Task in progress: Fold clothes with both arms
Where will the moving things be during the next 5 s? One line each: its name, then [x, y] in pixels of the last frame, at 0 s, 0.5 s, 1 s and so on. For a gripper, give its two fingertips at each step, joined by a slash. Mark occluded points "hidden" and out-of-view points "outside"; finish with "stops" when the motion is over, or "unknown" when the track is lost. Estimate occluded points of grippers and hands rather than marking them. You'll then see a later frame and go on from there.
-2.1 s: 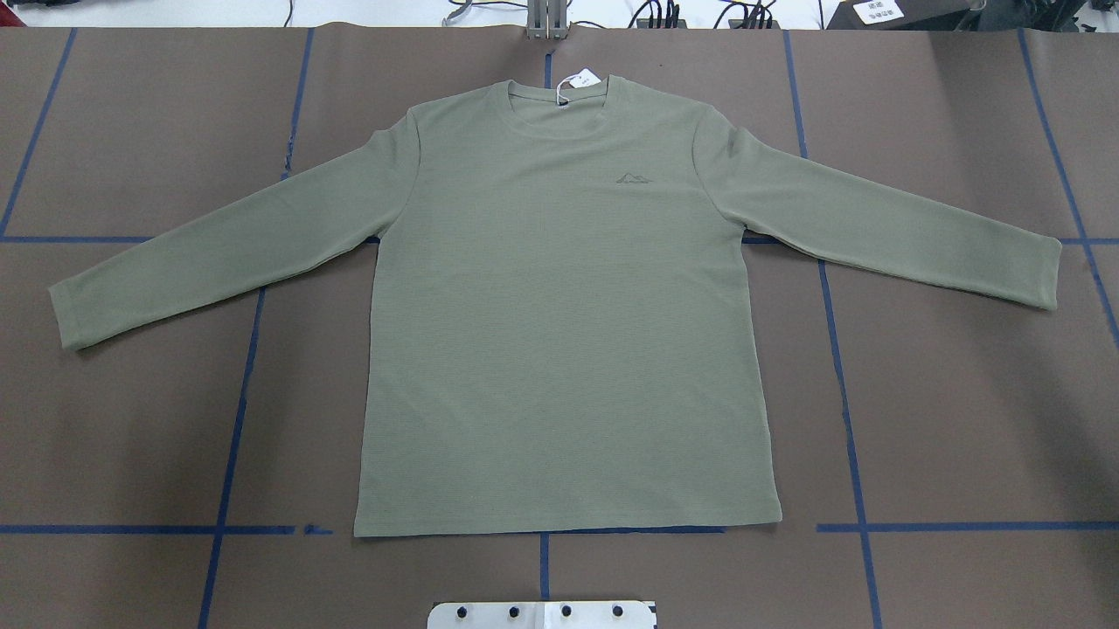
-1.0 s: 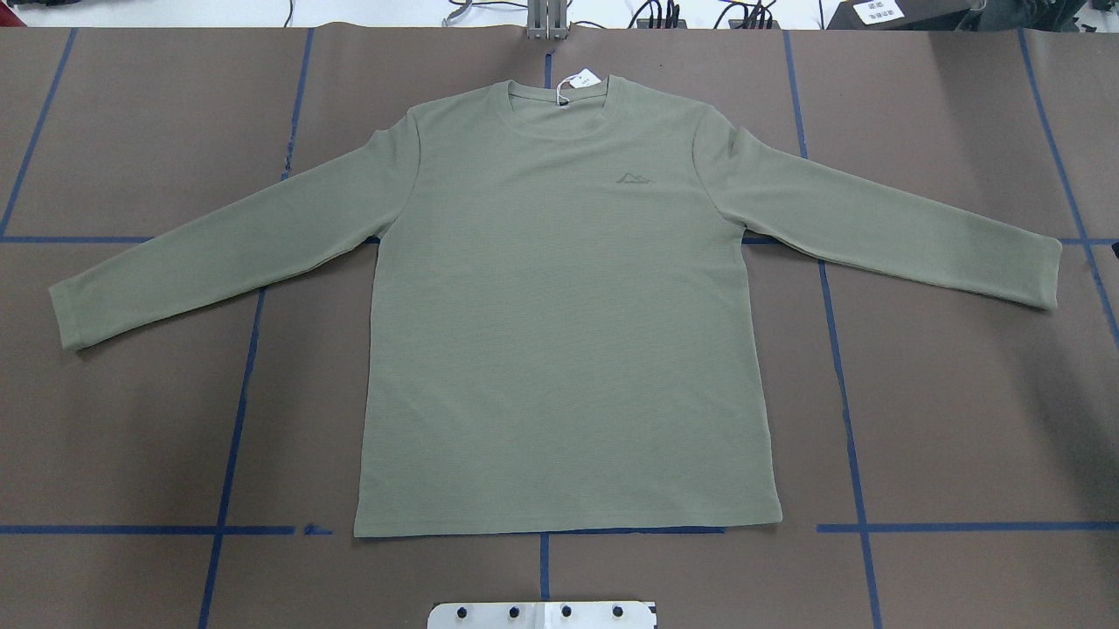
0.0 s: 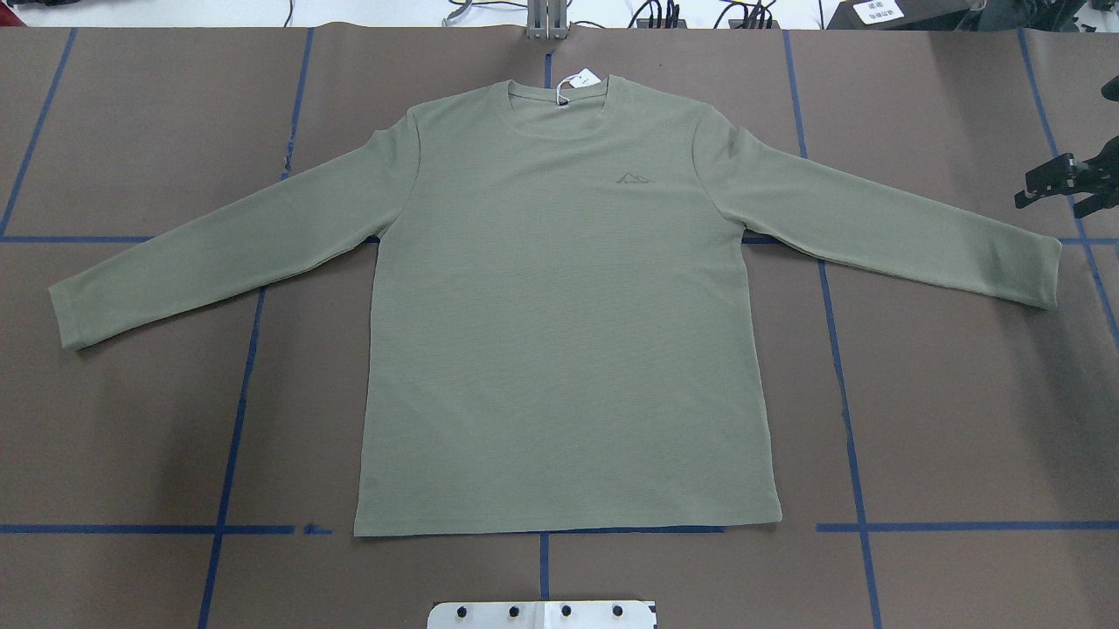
olive green long-sleeve shirt: [561, 297] [561, 297] [561, 297] [561, 297] [555, 297] [543, 300] [529, 307] stops
robot's left gripper: outside outside outside outside outside outside outside outside outside/[25, 233] [5, 254]/[60, 256] [30, 284]/[79, 287]
robot's right gripper: [1017, 208]/[1072, 217] [1018, 227]/[1069, 238] [1019, 236]/[1057, 244] [1030, 238]/[1033, 239] [989, 200]/[992, 201] [770, 167]/[772, 169] [514, 146]/[517, 148] [435, 178]/[438, 180] [385, 169]/[421, 197] [415, 173]/[471, 217] [472, 192]/[527, 236]

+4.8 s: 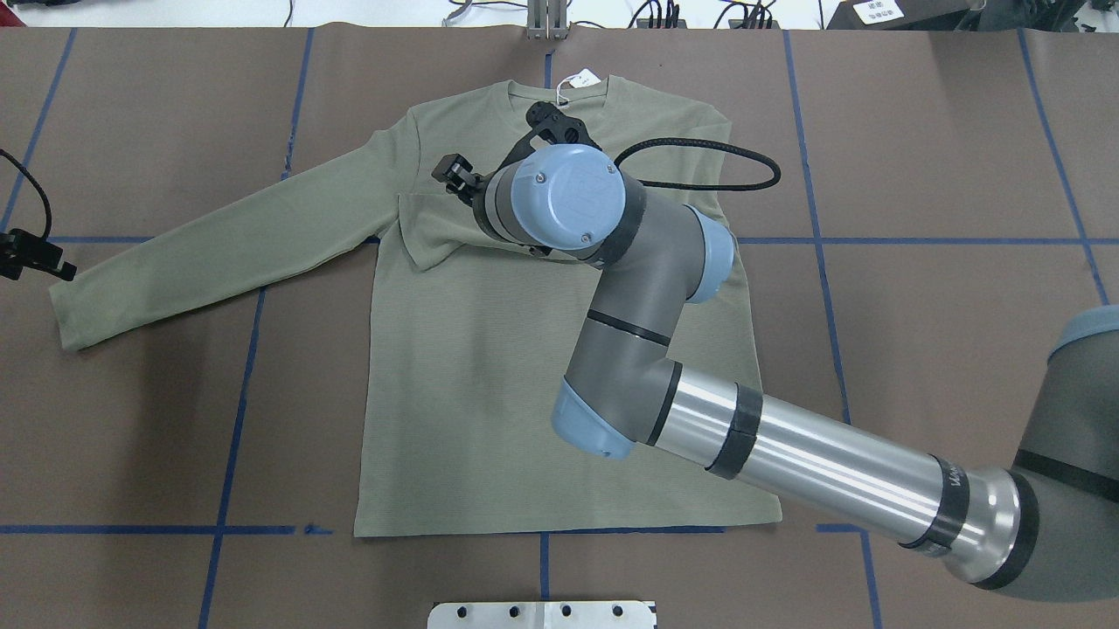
olive green long-sleeve shirt: [525, 309] [525, 309] [525, 309] [525, 309] [525, 309] [526, 309] [533, 310] [552, 314] [558, 316] stops
robot's left gripper: [21, 273]/[72, 275] [39, 294]/[84, 297] [46, 299]/[82, 301] [48, 302]/[78, 303] [50, 303]/[76, 305] [78, 293]/[78, 293] [137, 267]/[137, 267] [398, 251]/[399, 251] [652, 178]/[652, 178] [701, 187]/[702, 187] [686, 212]/[725, 182]
robot's right gripper: [453, 187]/[509, 231] [523, 200]/[578, 243] [582, 209]/[639, 250] [587, 207]/[643, 248] [587, 206]/[643, 248] [593, 209]/[649, 249] [675, 216]/[732, 253] [848, 245]/[910, 271] [920, 253]/[983, 279] [931, 254]/[993, 280] [900, 273]/[962, 301]

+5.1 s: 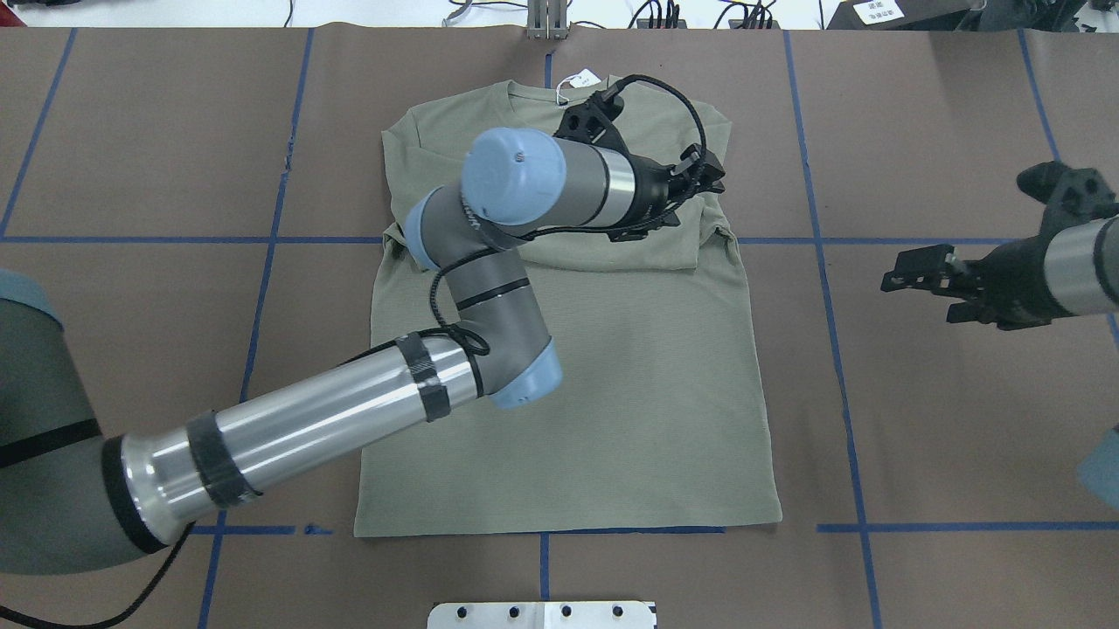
robot's left gripper: [676, 215]/[716, 184] [551, 217]/[589, 190] [486, 237]/[524, 214] [484, 240]/[521, 217] [484, 242]/[521, 220] [484, 243]/[521, 220] [482, 253]/[521, 228] [459, 358]/[506, 335] [402, 443]/[450, 422] [368, 476]/[415, 454] [345, 498]/[392, 477]
robot's right gripper: [885, 282]/[947, 310] [765, 384]/[823, 416] [739, 471]/[799, 501] [747, 490]/[801, 517] [753, 497]/[793, 518] [769, 506]/[774, 508] [768, 505]/[769, 506] [767, 507]/[767, 507] stops

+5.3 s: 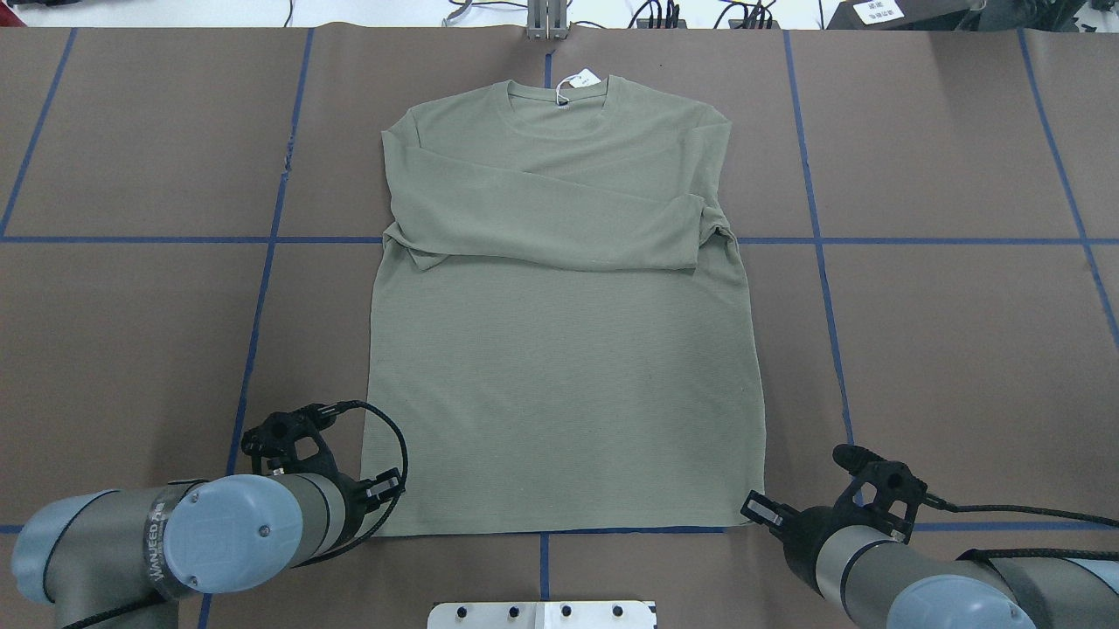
olive green long-sleeve shirt: [563, 318] [563, 318] [563, 318] [563, 318] [561, 319] [557, 349] [559, 367] [559, 345] [558, 308] [556, 272] [555, 252]
robot's left gripper: [346, 507]/[389, 489] [348, 520]/[386, 505] [348, 532]/[385, 517] [354, 531]/[375, 523] [369, 535]/[371, 535] [359, 586]/[361, 585] [380, 601]/[382, 600] [383, 500]/[385, 499] [405, 368]/[406, 368] [394, 276]/[396, 275] [356, 189]/[358, 189]
robot's right gripper: [759, 505]/[760, 505] [760, 505]/[760, 505] [760, 505]/[760, 506] [760, 505]/[760, 506] [756, 504]/[757, 505] [752, 556]/[753, 556] [771, 567]/[772, 567] [777, 461]/[777, 461] [761, 322]/[762, 322] [753, 216]/[754, 217] [761, 163]/[762, 163]

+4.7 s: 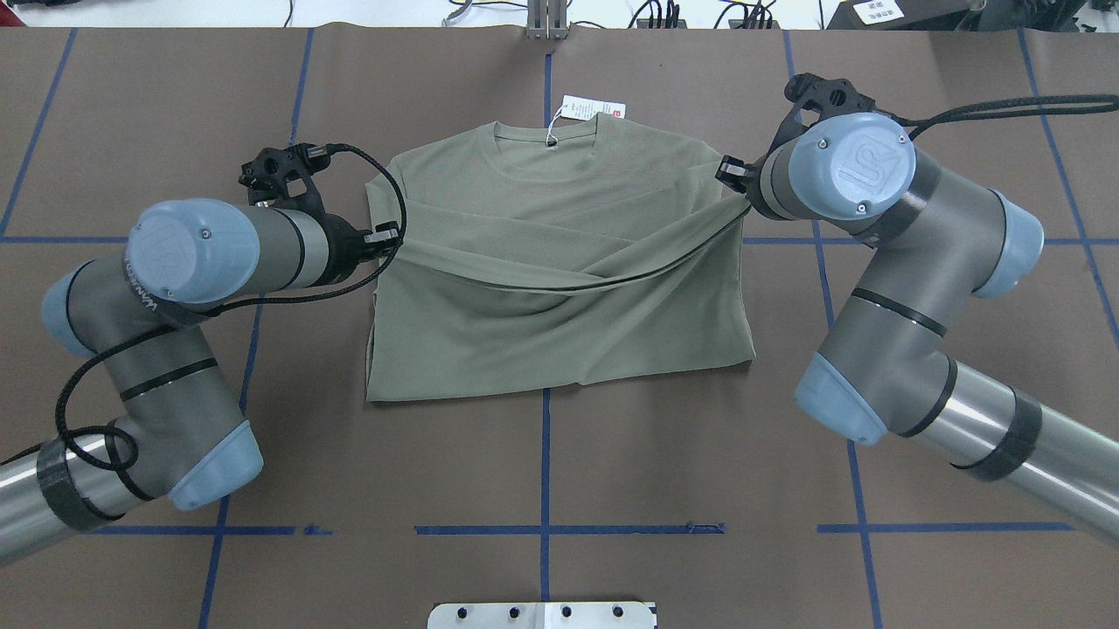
olive green long-sleeve shirt: [556, 260] [555, 248] [553, 241] stops
robot's left gripper: [384, 247]/[386, 247] [354, 175]/[356, 175] [370, 161]/[371, 161] [364, 163]/[365, 163] [358, 158]/[359, 158] [354, 157]/[355, 157] [345, 159]/[365, 156] stops
robot's right gripper: [753, 193]/[754, 193] [757, 156]/[757, 157] [736, 148]/[736, 148] [723, 144]/[724, 144] [724, 141]/[725, 141] [724, 142]/[725, 142] [717, 135]/[729, 140] [705, 154]/[738, 169] [714, 224]/[745, 250] [712, 262]/[739, 291] [725, 286]/[753, 315]

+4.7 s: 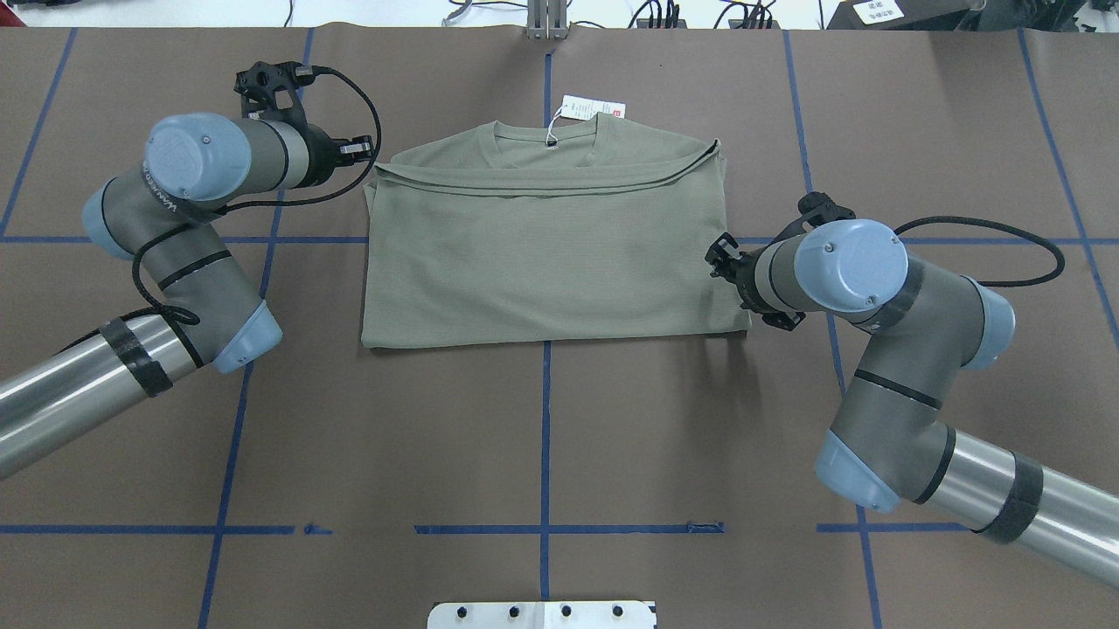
olive green long-sleeve shirt: [553, 238] [553, 238] [553, 238] [553, 238] [575, 266] [639, 346] [672, 431] stops
robot's left gripper: [350, 156]/[370, 153] [352, 156]/[372, 152] [352, 156]/[373, 153] [354, 155]/[375, 152] [366, 158]/[389, 154] [367, 228]/[392, 220] [397, 291]/[430, 276] [415, 362]/[450, 343] [423, 398]/[457, 381] [427, 407]/[455, 394] [434, 389]/[441, 385]
robot's right gripper: [716, 272]/[744, 300] [726, 290]/[755, 319] [724, 298]/[752, 326] [745, 318]/[745, 319] [768, 383]/[769, 384] [791, 537]/[792, 537] outside [757, 524]/[826, 571] [734, 440]/[801, 493] [733, 427]/[799, 480] [731, 418]/[795, 472]

